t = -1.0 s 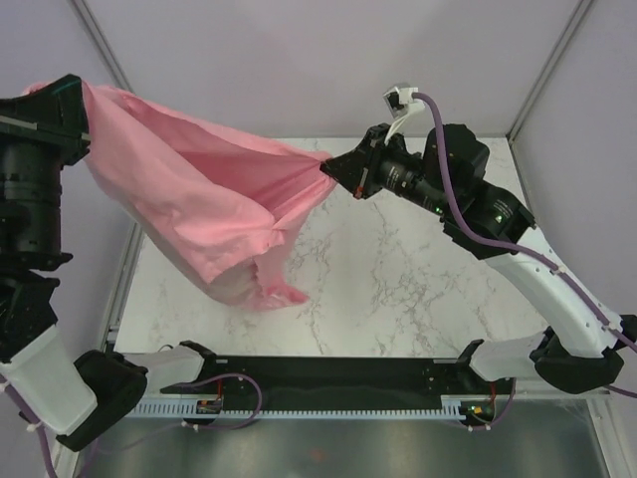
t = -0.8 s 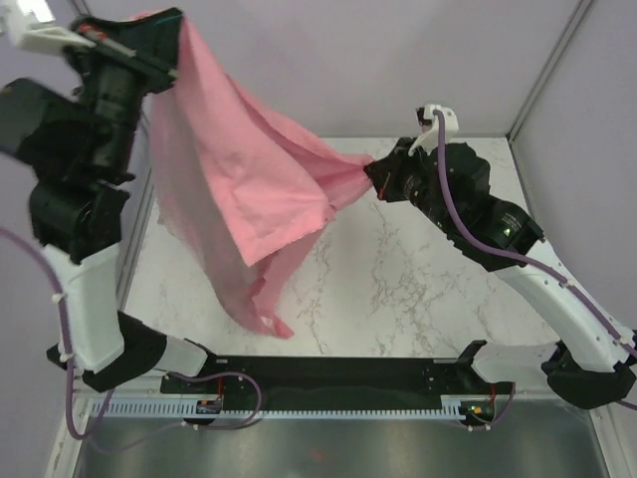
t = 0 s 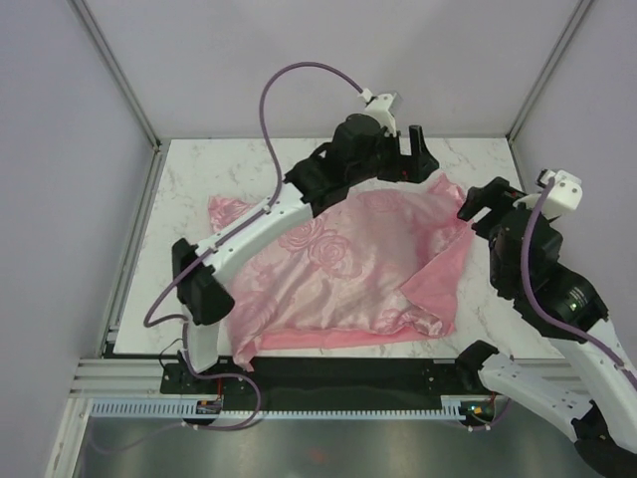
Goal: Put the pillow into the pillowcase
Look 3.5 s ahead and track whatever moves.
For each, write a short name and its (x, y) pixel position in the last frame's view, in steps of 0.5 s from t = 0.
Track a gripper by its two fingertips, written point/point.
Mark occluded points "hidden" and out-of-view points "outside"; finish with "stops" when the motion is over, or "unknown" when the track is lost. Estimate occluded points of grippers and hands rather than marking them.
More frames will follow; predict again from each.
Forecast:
robot's left gripper: (403, 160)/(437, 164) (261, 210)/(294, 206) (247, 258)/(280, 253) (222, 266)/(257, 258) (211, 260)/(247, 252) (206, 261)/(243, 253) (206, 263)/(243, 255) (196, 262)/(231, 255)
robot's right gripper: (470, 188)/(502, 203) (411, 238)/(435, 244) (474, 270)/(480, 276) (509, 265)/(521, 284) (426, 243)/(440, 249) (486, 277)/(486, 277) (508, 252)/(518, 267) (489, 227)/(521, 249)

